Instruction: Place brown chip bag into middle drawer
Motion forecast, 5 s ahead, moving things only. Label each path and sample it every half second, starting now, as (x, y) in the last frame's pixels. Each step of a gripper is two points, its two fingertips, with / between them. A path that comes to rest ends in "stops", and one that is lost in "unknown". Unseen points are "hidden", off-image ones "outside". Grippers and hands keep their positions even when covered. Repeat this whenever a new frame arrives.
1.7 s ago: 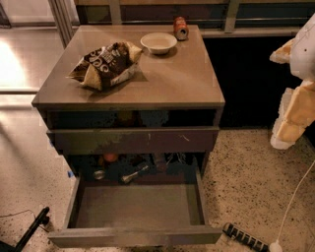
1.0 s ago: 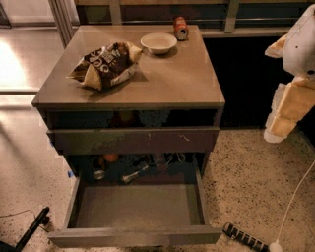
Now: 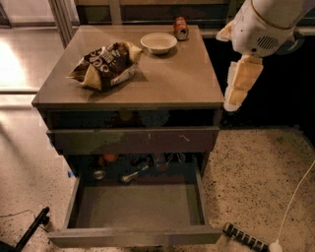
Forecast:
robot gripper: (217, 37)/(230, 109) (208, 32)/(223, 101) (199, 27)/(215, 94) (186, 23)/(204, 86) (163, 21)/(183, 78) (145, 22)/(166, 77) (138, 22)/(159, 76) (136, 17)/(157, 72) (122, 9)/(143, 65) (107, 7)/(131, 64) (98, 10)/(124, 66)

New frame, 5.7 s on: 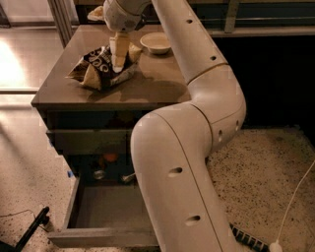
brown chip bag: (105, 65) (105, 65) (105, 65) (105, 66) (105, 66) (105, 66) (105, 65) (106, 64) (107, 63) (112, 54) (121, 44)
robot gripper: (88, 17)/(117, 71) (83, 23)/(113, 75) (79, 27)/(109, 78) (79, 30)/(109, 81) (80, 34)/(108, 83) (80, 39)/(106, 84) (83, 50)/(100, 79) (87, 59)/(97, 73) (89, 63)/(95, 72) (92, 52)/(99, 61) (98, 40)/(104, 49)

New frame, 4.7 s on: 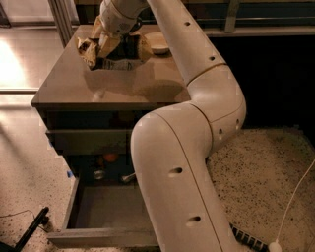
brown chip bag: (114, 51) (124, 40) (131, 31) (134, 39) (140, 51) (145, 62) (147, 73) (146, 77) (143, 88) (141, 99) (141, 110)
robot gripper: (94, 48)/(100, 57) (100, 35)/(105, 45) (106, 24)/(111, 34) (109, 31)/(113, 42) (116, 44)/(120, 54) (120, 54)/(125, 65) (122, 65)/(126, 76) (121, 69)/(125, 80) (119, 79)/(123, 91) (118, 91)/(122, 103) (117, 105)/(123, 116)

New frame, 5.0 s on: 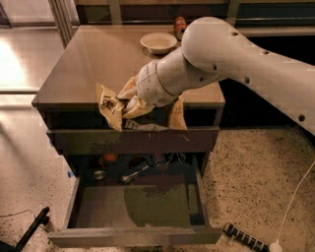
brown chip bag: (141, 110) (143, 116) (146, 129) (148, 142) (147, 148) (147, 155) (144, 157) (143, 161) (141, 169) (138, 178) (134, 181)
robot gripper: (117, 105)/(123, 116) (119, 112)/(125, 124) (123, 122)/(128, 133) (127, 131)/(130, 142) (128, 139)/(131, 149) (129, 146)/(133, 157) (127, 148)/(131, 157) (127, 152)/(131, 162) (125, 159)/(129, 168) (123, 167)/(127, 177) (121, 170)/(124, 179)

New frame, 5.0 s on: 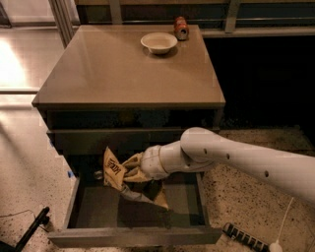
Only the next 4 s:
brown chip bag: (134, 181) (134, 185) (131, 193) (131, 194) (131, 197) (131, 199) stops
robot gripper: (121, 170)/(124, 179) (120, 174)/(123, 183) (119, 182)/(122, 191) (119, 183)/(122, 192) (118, 186)/(121, 195) (117, 190)/(120, 198) (117, 192)/(120, 201) stops

